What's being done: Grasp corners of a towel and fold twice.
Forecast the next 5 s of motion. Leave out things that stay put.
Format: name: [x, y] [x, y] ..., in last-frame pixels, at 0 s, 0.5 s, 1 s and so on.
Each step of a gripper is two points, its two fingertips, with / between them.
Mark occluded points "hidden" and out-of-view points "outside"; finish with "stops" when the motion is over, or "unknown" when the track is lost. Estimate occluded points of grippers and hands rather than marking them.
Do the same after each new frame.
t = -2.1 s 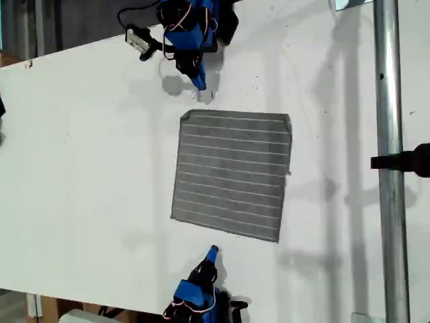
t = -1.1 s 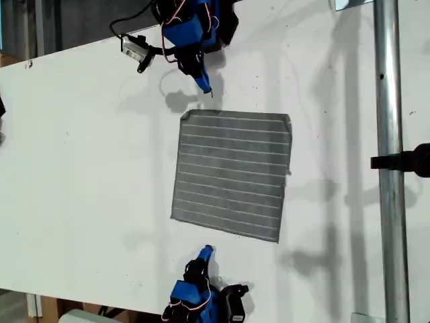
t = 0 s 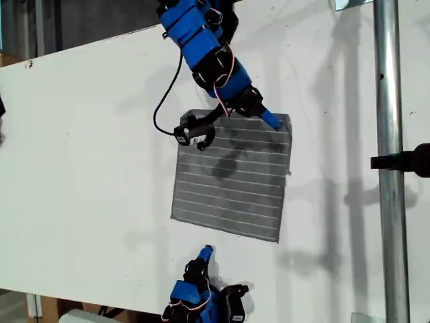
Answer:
gray striped towel: [231, 173] [231, 173] [231, 173] [231, 173] [232, 172] [232, 172] [231, 173] [231, 173] [230, 173] [229, 172] [241, 172]
robot's left gripper: [210, 247]/[210, 247] [210, 247]/[210, 247] [210, 247]/[210, 247] [210, 247]/[210, 247] [211, 250]/[211, 250] [239, 239]/[239, 239] [246, 232]/[263, 227] [260, 234]/[278, 227] [264, 234]/[275, 228] [263, 233]/[264, 233] [267, 238]/[268, 238]
robot's right gripper: [258, 117]/[242, 105] [269, 119]/[251, 106] [272, 122]/[261, 113] [274, 128]/[274, 128] [271, 130]/[271, 130] [270, 131]/[269, 130] [269, 131]/[268, 131] [268, 130]/[268, 130] [268, 131]/[268, 130] [268, 131]/[268, 131] [283, 127]/[283, 126]

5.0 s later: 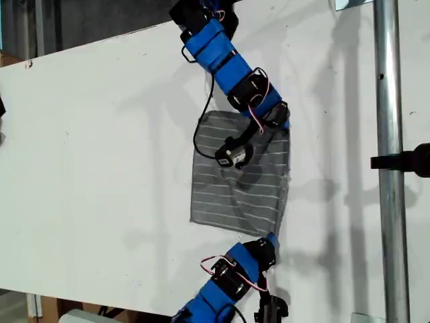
gray striped towel: [241, 172] [221, 171] [203, 168] [197, 166] [203, 167] [204, 170] [204, 171] [204, 171] [204, 171] [204, 170] [209, 133]
robot's left gripper: [267, 238]/[268, 238] [226, 226]/[226, 226] [190, 219]/[190, 219] [184, 218]/[184, 218] [206, 223]/[206, 222] [204, 230]/[209, 223] [195, 242]/[204, 229] [210, 243]/[211, 243] stops
robot's right gripper: [283, 127]/[283, 126] [230, 130]/[230, 130] [190, 120]/[189, 120] [188, 117]/[188, 117] [212, 115]/[212, 114] [210, 103]/[202, 89] [200, 83]/[196, 67] [208, 85]/[209, 62] [209, 110]/[209, 85] [208, 126]/[208, 112] [208, 96]/[208, 95]

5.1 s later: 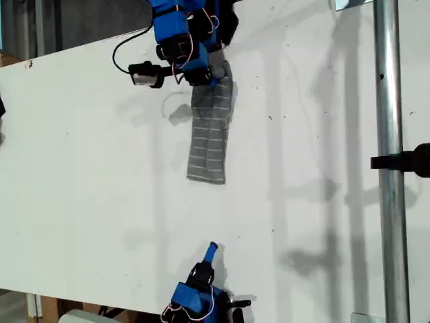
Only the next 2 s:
gray striped towel: [210, 121] [210, 136] [210, 151] [211, 155] [212, 155]
robot's right gripper: [212, 82]/[212, 82] [211, 123]/[211, 122] [213, 156]/[213, 154] [178, 163]/[176, 155] [198, 91]/[198, 91]

